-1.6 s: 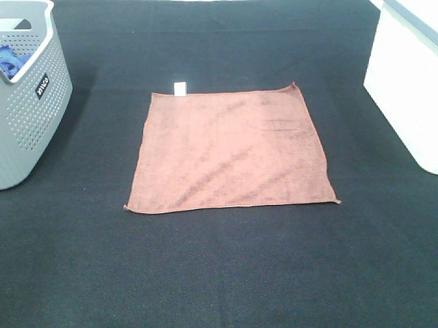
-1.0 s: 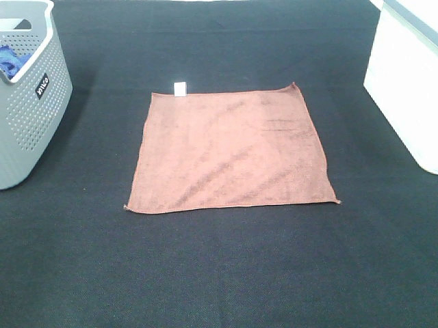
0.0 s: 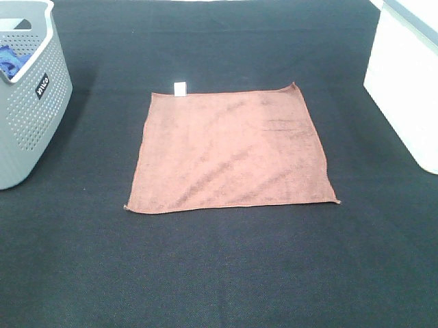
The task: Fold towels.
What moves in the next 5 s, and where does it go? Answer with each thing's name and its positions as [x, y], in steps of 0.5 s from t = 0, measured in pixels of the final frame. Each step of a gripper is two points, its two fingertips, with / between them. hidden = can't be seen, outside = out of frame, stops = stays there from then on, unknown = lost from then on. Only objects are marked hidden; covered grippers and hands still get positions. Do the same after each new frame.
left gripper: outside outside outside outside outside outside outside [90, 171]/[60, 193] [117, 174]/[91, 196] [141, 183]/[113, 202] [151, 189]/[134, 201]
right gripper: outside outside outside outside outside outside outside [371, 145]/[416, 156] [328, 150]/[367, 167] [328, 162]/[358, 183] [319, 170]/[337, 184]

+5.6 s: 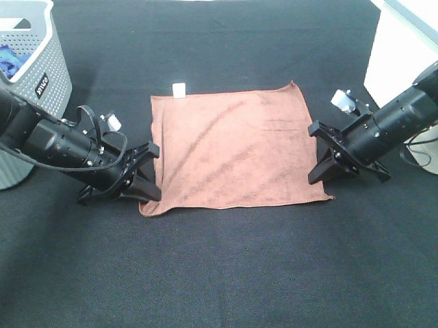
orange towel: [234, 150] [230, 153] [227, 156] [224, 142] [226, 131] [227, 134] [227, 136] [227, 136] [214, 134] [197, 132] [209, 134]
left gripper: [161, 197]/[157, 200] [147, 189]/[145, 193] [134, 181]/[132, 186] [130, 134]/[127, 138] [143, 104]/[141, 109] [158, 106]/[134, 114] [158, 119]/[121, 127] [162, 131]/[133, 138] [145, 124]/[129, 130] [121, 109]/[117, 113] [170, 110]/[162, 115]
right gripper: [309, 179]/[311, 183] [312, 171]/[315, 175] [316, 163]/[319, 168] [309, 124]/[311, 129] [302, 104]/[305, 108] [295, 104]/[311, 114] [295, 106]/[318, 120] [296, 108]/[321, 122] stops

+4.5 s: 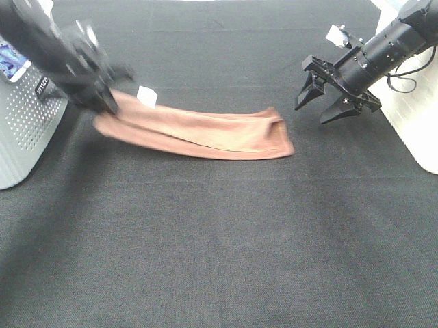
orange towel: [196, 132] [208, 134] [221, 135] [230, 136] stops
left gripper: [118, 109]/[114, 113] [167, 110]/[159, 115] [215, 111]/[203, 118] [259, 104]/[240, 115] [247, 67]/[221, 82] [195, 40]/[172, 50] [181, 66]/[157, 73] [181, 67]/[157, 75] outside outside outside
right gripper: [295, 109]/[321, 123] [295, 109]/[321, 123] [295, 109]/[321, 123] [294, 108]/[320, 123] [270, 106]/[295, 121] [224, 109]/[248, 122] [222, 121]/[244, 137] [257, 118]/[280, 135] [296, 81]/[326, 95] [334, 44]/[372, 55] outside

